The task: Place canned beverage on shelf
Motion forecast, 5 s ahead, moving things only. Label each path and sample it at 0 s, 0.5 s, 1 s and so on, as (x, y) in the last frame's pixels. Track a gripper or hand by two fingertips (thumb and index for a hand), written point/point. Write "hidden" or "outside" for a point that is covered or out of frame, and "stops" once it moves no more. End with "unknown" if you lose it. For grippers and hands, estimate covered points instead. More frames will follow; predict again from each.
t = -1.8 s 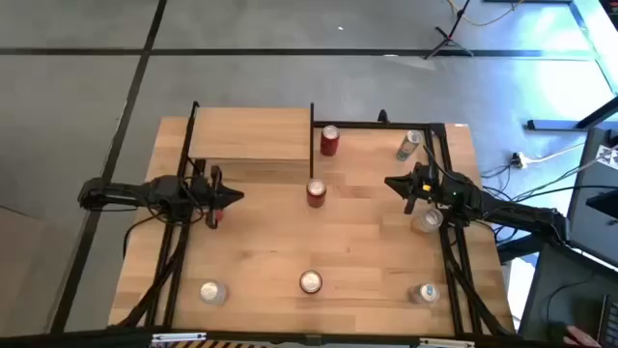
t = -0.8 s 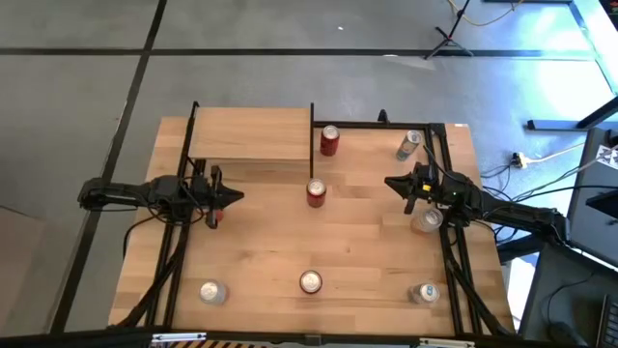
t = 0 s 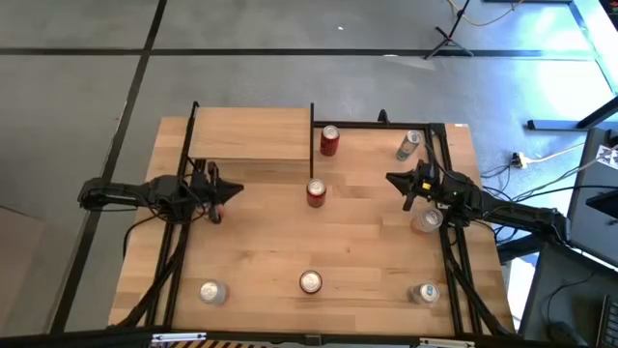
slim blue and silver can: (408, 146) (408, 146) (408, 146) (408, 146) (408, 146) (408, 146) (408, 146) (408, 146) (407, 144) (387, 130) (351, 115)
robot's left gripper: (243, 187)/(244, 188) (231, 162)/(231, 162) (222, 149)/(223, 149) (220, 146)/(221, 146) (221, 146)/(221, 146) (221, 146)/(221, 146) (221, 146)/(221, 147) (222, 147)/(222, 147) (221, 146)/(221, 146) (228, 152)/(230, 158) (225, 134)/(230, 144)
robot's right gripper: (386, 175)/(387, 174) (400, 152)/(400, 152) (408, 138)/(409, 138) (415, 118)/(417, 118) (413, 122)/(431, 120) (404, 130)/(426, 126) (405, 135)/(425, 132) (403, 142)/(422, 140) (405, 141)/(417, 139) (388, 128)/(397, 123) (355, 110)/(361, 101)

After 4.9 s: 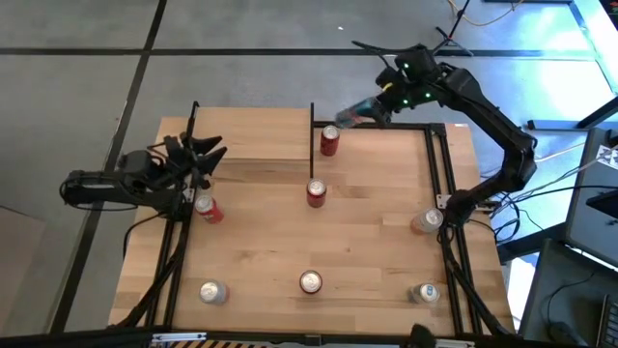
slim blue and silver can: (356, 113) (327, 124) (298, 135) (294, 132) (293, 129) (292, 127) (289, 125) (289, 121) (292, 117) (294, 119) (296, 121)
robot's left gripper: (223, 138)/(228, 148) (236, 119)/(242, 128) (263, 126)/(268, 134) (276, 135)/(280, 143) (276, 134)/(280, 142) (277, 133)/(281, 141) (277, 133)/(281, 141) (274, 131)/(278, 139) (250, 128)/(254, 136) stops
robot's right gripper: (362, 112)/(368, 104) (325, 114)/(328, 104) (306, 135)/(308, 124) (301, 132)/(303, 120) (296, 129)/(298, 117) (290, 126)/(292, 114) (284, 122)/(286, 109) (279, 121)/(282, 108) (286, 120)/(289, 108) stops

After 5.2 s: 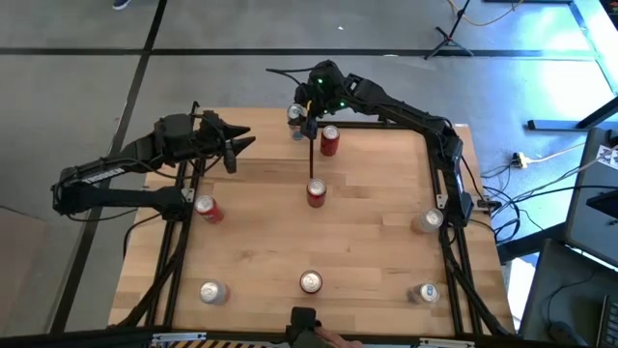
human hand: (320, 337)/(316, 328) (315, 333)/(319, 319) (315, 331)/(322, 318) (335, 343)/(339, 336) outside outside outside outside outside outside outside
robot's left gripper: (251, 129)/(255, 137) (251, 129)/(255, 137) (248, 126)/(254, 133) (249, 130)/(255, 144) (256, 161)/(255, 177) (265, 185)/(266, 200) (267, 211)/(268, 227) stops
robot's right gripper: (289, 121)/(292, 108) (289, 123)/(293, 105) (289, 117)/(294, 97) (295, 106)/(302, 84) (304, 143)/(307, 119) (329, 208)/(324, 182) (361, 240)/(354, 211) (385, 248)/(383, 219) (417, 263)/(422, 237) (428, 298)/(435, 274) (423, 297)/(437, 278)

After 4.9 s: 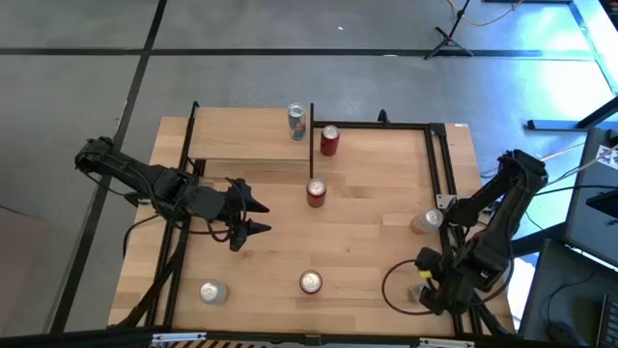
slim blue and silver can: (423, 294) (423, 294) (416, 290) (407, 285) (359, 239) (313, 191) (309, 191) (305, 190) (301, 173) (298, 151) (300, 139)
robot's left gripper: (270, 212)/(271, 228) (270, 212)/(271, 228) (270, 212)/(271, 228) (270, 212)/(271, 229) (277, 202)/(277, 218) (285, 185)/(286, 199) (289, 195)/(289, 200) (291, 193)/(291, 197) (267, 186)/(267, 190) (244, 169)/(244, 174) (250, 166)/(251, 171)
robot's right gripper: (424, 298)/(437, 278) (420, 299)/(436, 281) (423, 295)/(430, 283) (405, 285)/(409, 271) (364, 243)/(367, 229) (320, 198)/(324, 185) (308, 193)/(311, 180) (299, 187)/(302, 173) (297, 177)/(302, 163) (292, 149)/(298, 137) (295, 135)/(301, 123)

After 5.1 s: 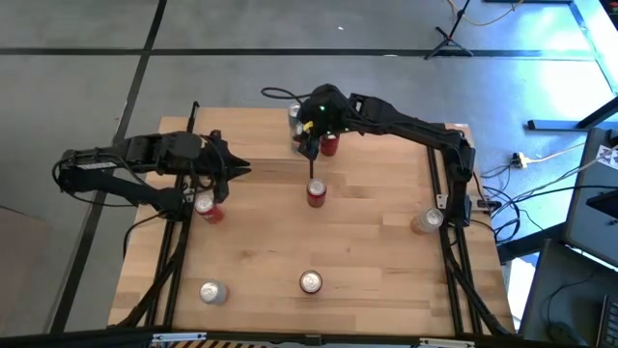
robot's left gripper: (250, 165)/(251, 170) (251, 164)/(252, 168) (251, 164)/(252, 169) (251, 164)/(252, 169) (251, 164)/(252, 168) (254, 168)/(256, 178) (270, 174)/(273, 188) (291, 184)/(296, 197) (315, 182)/(320, 194) (320, 180)/(325, 193) (322, 175)/(328, 193)
robot's right gripper: (294, 137)/(300, 125) (296, 138)/(302, 125) (293, 137)/(299, 123) (292, 135)/(300, 118) (291, 127)/(299, 108) (303, 175)/(306, 154) (326, 190)/(329, 170) (338, 202)/(341, 184) (342, 202)/(346, 185) stops

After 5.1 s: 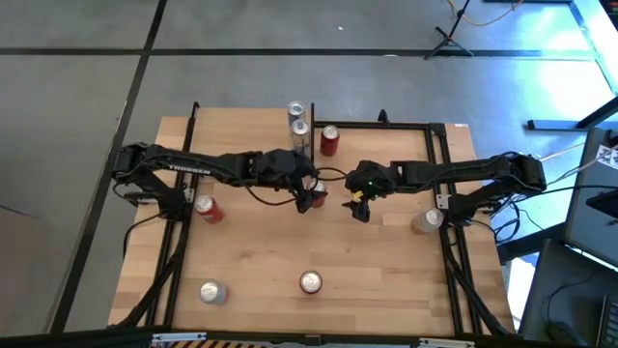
red soda can: (316, 193) (316, 193) (316, 193) (317, 193) (304, 182) (287, 167) (274, 146) (270, 121) (275, 122) (280, 122) (280, 124)
robot's left gripper: (320, 173)/(327, 193) (315, 174)/(327, 194) (314, 177)/(327, 196) (316, 182)/(327, 198) (319, 190)/(326, 204) (291, 170)/(298, 184) (262, 124)/(272, 137) (271, 110)/(279, 124) (278, 108)/(285, 123) stops
robot's right gripper: (342, 205)/(346, 187) (342, 204)/(346, 187) (343, 204)/(346, 187) (342, 204)/(346, 187) (345, 201)/(348, 184) (351, 183)/(355, 164) (351, 172)/(358, 154) stops

